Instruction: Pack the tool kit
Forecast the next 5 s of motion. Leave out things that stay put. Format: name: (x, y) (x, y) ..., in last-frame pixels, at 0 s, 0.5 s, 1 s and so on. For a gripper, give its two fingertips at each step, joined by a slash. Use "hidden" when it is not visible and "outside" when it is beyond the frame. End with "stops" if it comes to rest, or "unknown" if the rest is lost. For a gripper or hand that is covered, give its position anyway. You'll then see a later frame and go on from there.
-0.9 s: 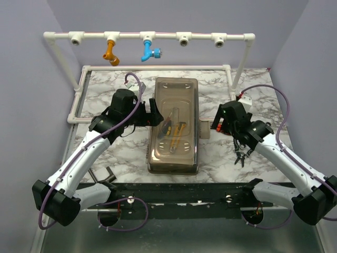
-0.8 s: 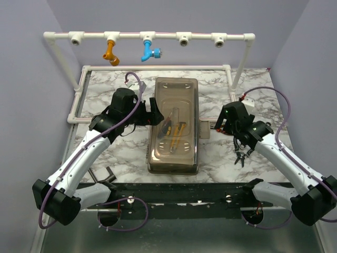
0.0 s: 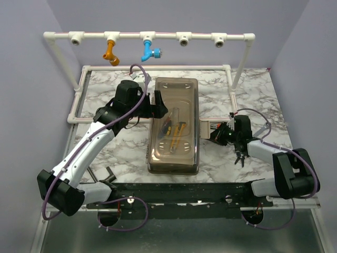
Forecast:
translucent brown toolbox: (175, 125) (173, 126) (172, 126) (170, 126) stops
robot's left gripper: (150, 109)/(167, 110) (153, 111)/(170, 112) (153, 111)/(169, 111) (154, 111)/(170, 111) (152, 110)/(168, 110) (151, 110)/(167, 111) (138, 119)/(155, 121) (124, 133)/(141, 133) (105, 127)/(122, 121) (100, 116)/(117, 113) (102, 113)/(120, 113)
robot's right gripper: (206, 137)/(206, 137) (198, 133)/(198, 133) (199, 130)/(199, 130) (200, 134)/(200, 134) (201, 136)/(201, 136) (195, 135)/(195, 135) (200, 134)/(201, 134) (211, 128)/(227, 129) (239, 111)/(253, 117) (233, 119)/(248, 122) (229, 117)/(245, 119)

